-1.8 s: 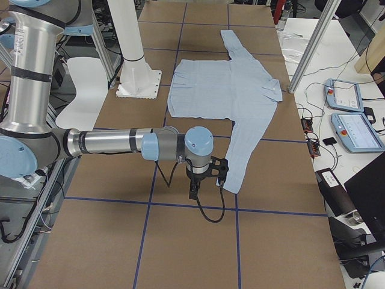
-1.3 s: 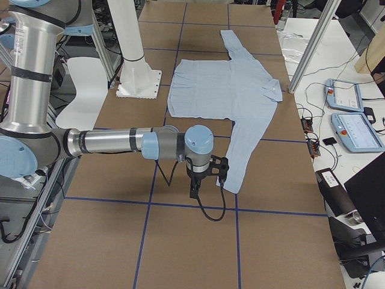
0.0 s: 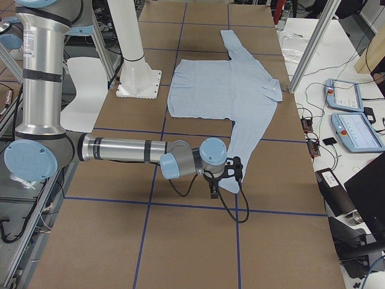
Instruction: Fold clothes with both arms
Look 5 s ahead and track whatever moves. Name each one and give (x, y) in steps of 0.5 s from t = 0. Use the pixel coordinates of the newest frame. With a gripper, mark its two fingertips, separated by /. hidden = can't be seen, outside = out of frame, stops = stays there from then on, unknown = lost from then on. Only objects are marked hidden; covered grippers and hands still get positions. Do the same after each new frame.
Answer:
robot's right gripper: (212, 172)/(214, 192) (220, 173)/(221, 192) (222, 170)/(223, 187) (221, 172)/(222, 187) (220, 176)/(221, 190) (220, 178)/(220, 190) (220, 180)/(220, 189) stops

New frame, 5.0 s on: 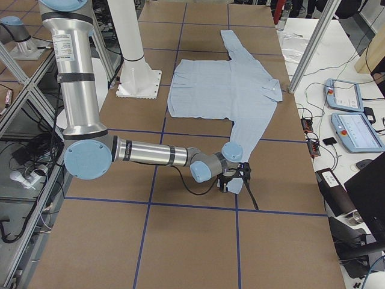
light blue long-sleeved shirt: (229, 99) (229, 99) (229, 99) (229, 99) (229, 99) (229, 99) (229, 98) (228, 94) (228, 91) (226, 89) (225, 87)
robot's right gripper: (221, 182)/(221, 189) (221, 183)/(221, 189) (221, 183)/(221, 190) (220, 183)/(220, 190) (220, 185)/(220, 190) (221, 186)/(221, 187) (227, 175)/(227, 175) (236, 136)/(236, 136) (245, 87)/(245, 87) (246, 57)/(246, 57) (239, 58)/(239, 58)

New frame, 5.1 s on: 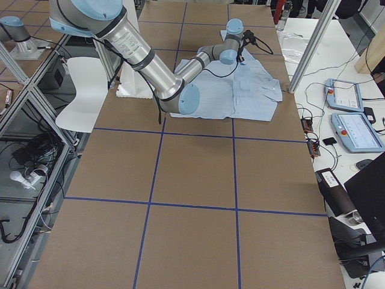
robot's left gripper: outside outside outside/(225, 1) (227, 6)/(227, 10) (224, 17)/(226, 21) (223, 24)/(224, 28) (222, 28)/(223, 31) stops
robot's right gripper: (238, 60)/(238, 60) (232, 65)/(232, 65) (227, 59)/(232, 67) (228, 57)/(232, 66) (232, 67)/(235, 77) (231, 76)/(233, 87) (231, 77)/(233, 89) stops

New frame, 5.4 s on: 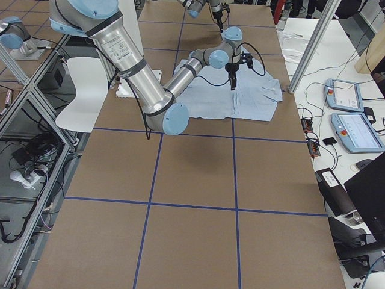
robot's left gripper: (221, 31)/(221, 33) (221, 31)/(221, 33) (221, 32)/(221, 32) (224, 30)/(224, 30) (231, 27)/(231, 27) (244, 28)/(244, 28) (244, 40)/(244, 40) (243, 53)/(244, 53) (238, 68)/(238, 68) (224, 89)/(225, 90) (220, 88)/(222, 94)
robot's right gripper: (230, 79)/(232, 90) (230, 79)/(232, 90) (230, 79)/(232, 90) (229, 81)/(232, 92) (227, 90)/(229, 102) (227, 104)/(228, 117) (229, 121)/(232, 134) (230, 126)/(233, 140) stops

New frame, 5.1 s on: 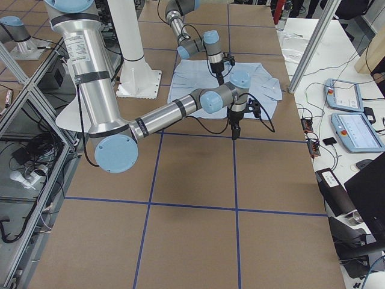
robot's left gripper: (221, 87)/(223, 93) (219, 71)/(221, 76) (216, 50)/(215, 56) (210, 39)/(209, 45) stops
robot's right gripper: (231, 125)/(234, 139) (227, 115)/(229, 129) (212, 107)/(212, 121) (190, 106)/(189, 119) (181, 109)/(180, 121) (179, 110)/(178, 120) (177, 111)/(176, 120) (177, 112)/(176, 119) stops

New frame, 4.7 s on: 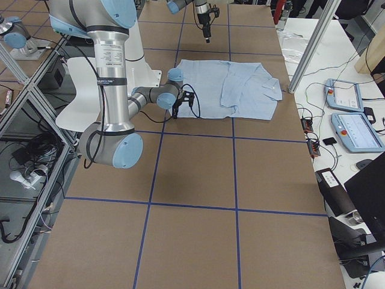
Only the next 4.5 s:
robot's left gripper: (210, 38)/(208, 44) (210, 38)/(208, 43) (210, 38)/(208, 44) (209, 38)/(208, 44) (204, 40)/(204, 44) (191, 50)/(192, 54) (187, 56)/(189, 60) (187, 59)/(188, 63) stops
robot's right gripper: (176, 114)/(175, 118) (175, 114)/(175, 118) (175, 116)/(175, 116) (176, 114)/(176, 114) (177, 111)/(177, 111) (178, 109)/(178, 109) stops

